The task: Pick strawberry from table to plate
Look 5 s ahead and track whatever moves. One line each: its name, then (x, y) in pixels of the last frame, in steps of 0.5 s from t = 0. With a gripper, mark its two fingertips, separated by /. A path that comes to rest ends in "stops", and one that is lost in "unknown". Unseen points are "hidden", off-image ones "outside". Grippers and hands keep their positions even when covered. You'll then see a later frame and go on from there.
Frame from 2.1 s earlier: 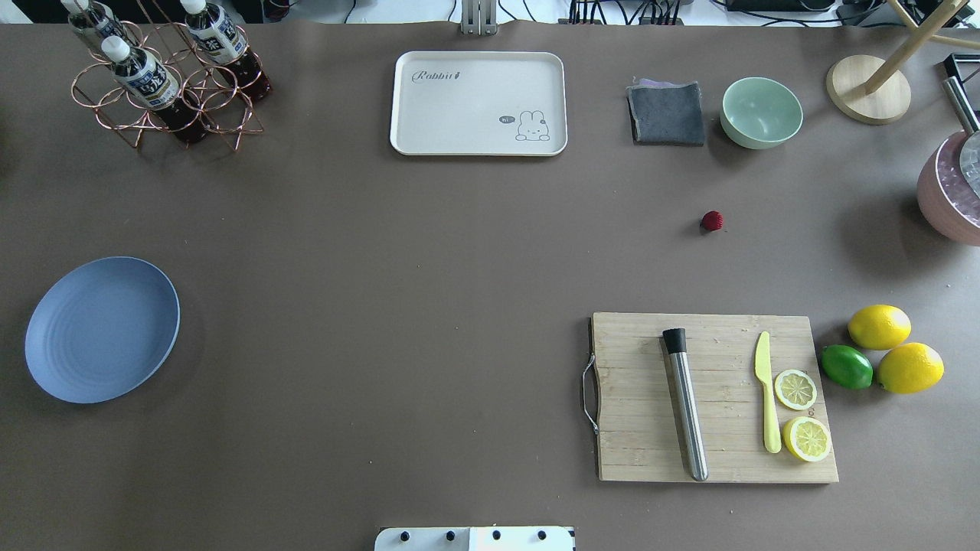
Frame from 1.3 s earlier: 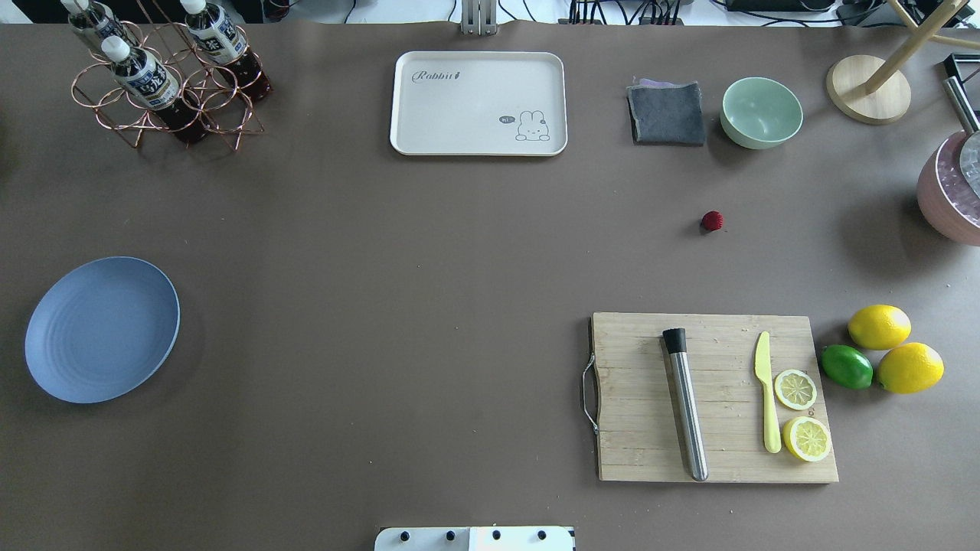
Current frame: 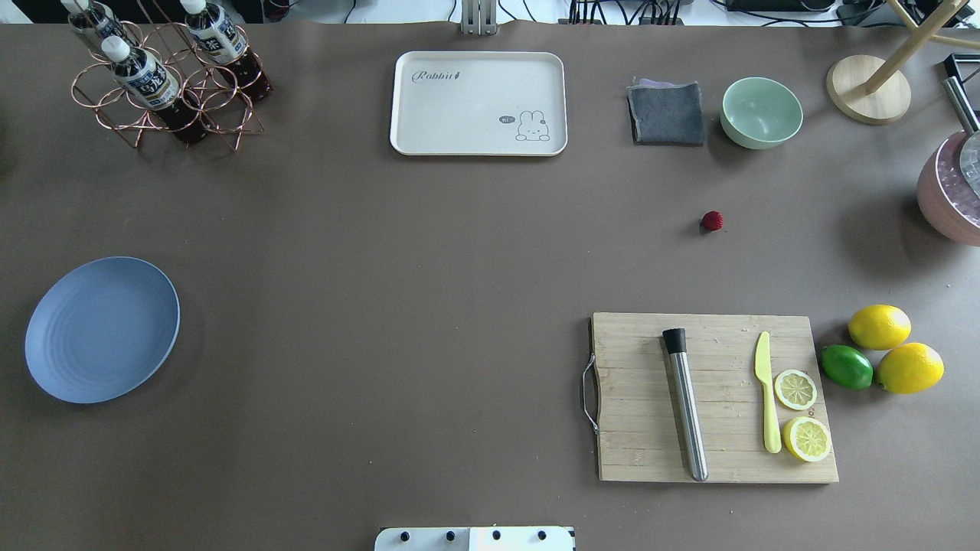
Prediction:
blue plate: (103, 329) (103, 329) (103, 329) (103, 329) (103, 329) (103, 329) (103, 329) (103, 329) (105, 328) (117, 323) (146, 301)
robot's left gripper: outside outside outside outside outside outside/(24, 263) (24, 275)/(64, 283) (36, 279)/(71, 287) (54, 289)/(81, 297) (69, 295)/(76, 298) (74, 274)/(76, 275)

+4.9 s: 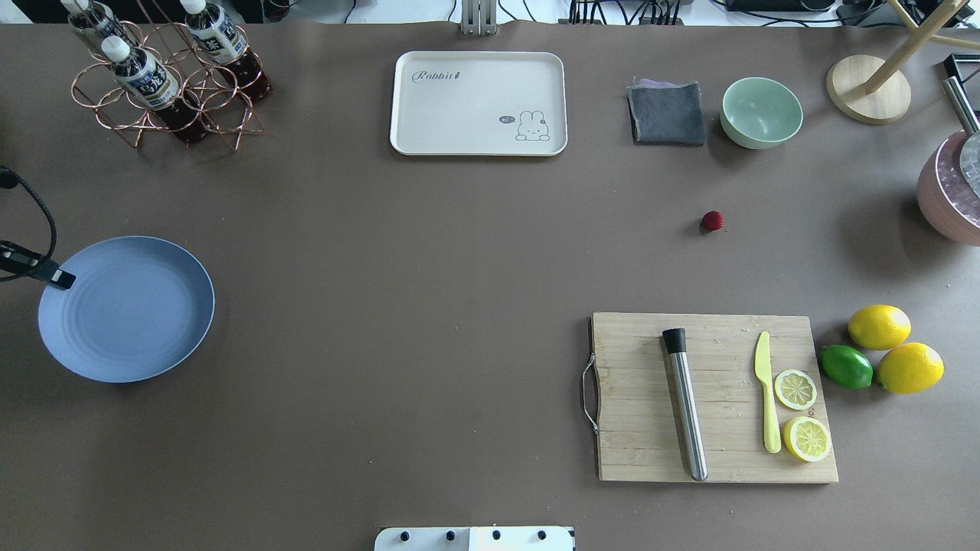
blue plate: (127, 309) (212, 272) (361, 288) (451, 302) (477, 287) stops
robot's left gripper: (69, 280)/(72, 282) (139, 250)/(141, 250) (299, 274)/(302, 274) (384, 293)/(386, 293) (410, 280)/(413, 280) (406, 276)/(421, 274) (335, 259)/(383, 250) (235, 266)/(284, 261) (200, 281)/(250, 277) stops
robot's right gripper: outside outside outside outside outside outside (933, 226)/outside (788, 186)/(841, 182) (691, 203)/(740, 201) (684, 218)/(729, 213) (688, 224)/(716, 221)

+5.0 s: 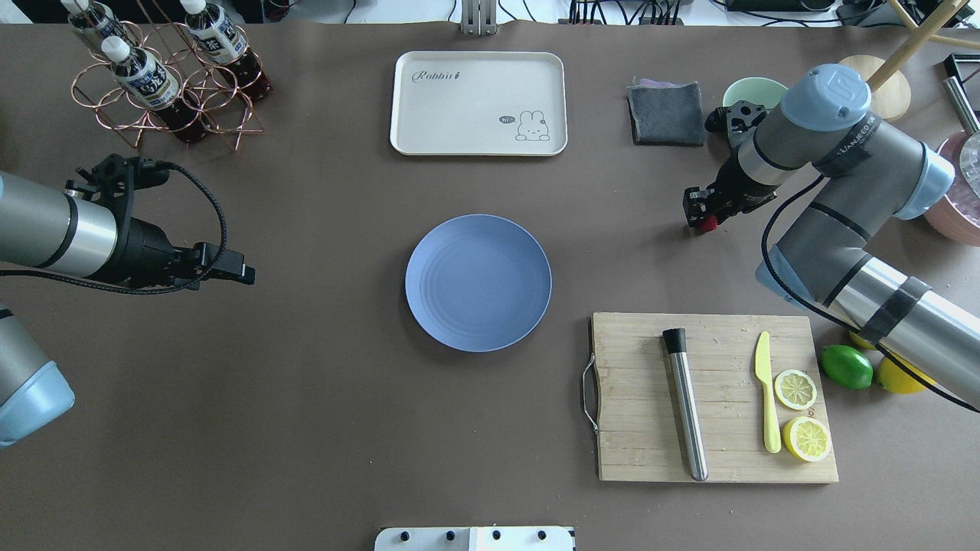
red strawberry: (707, 222) (685, 207) (592, 212) (509, 262) (480, 284) (481, 289) stops
robot's left gripper: (200, 281)/(250, 277) (202, 281)/(252, 277) (181, 270)/(231, 267) (74, 245)/(125, 248) (50, 241)/(101, 245) (47, 243)/(98, 246) (47, 245)/(99, 247) (25, 243)/(77, 245) outside outside outside
robot's right gripper: (689, 223)/(716, 220) (680, 202)/(697, 200) (575, 213)/(594, 214) (480, 265)/(500, 268) (464, 282)/(484, 284) (472, 287)/(491, 290) (458, 277)/(503, 283) (536, 222)/(596, 231) (762, 179)/(823, 173) outside outside

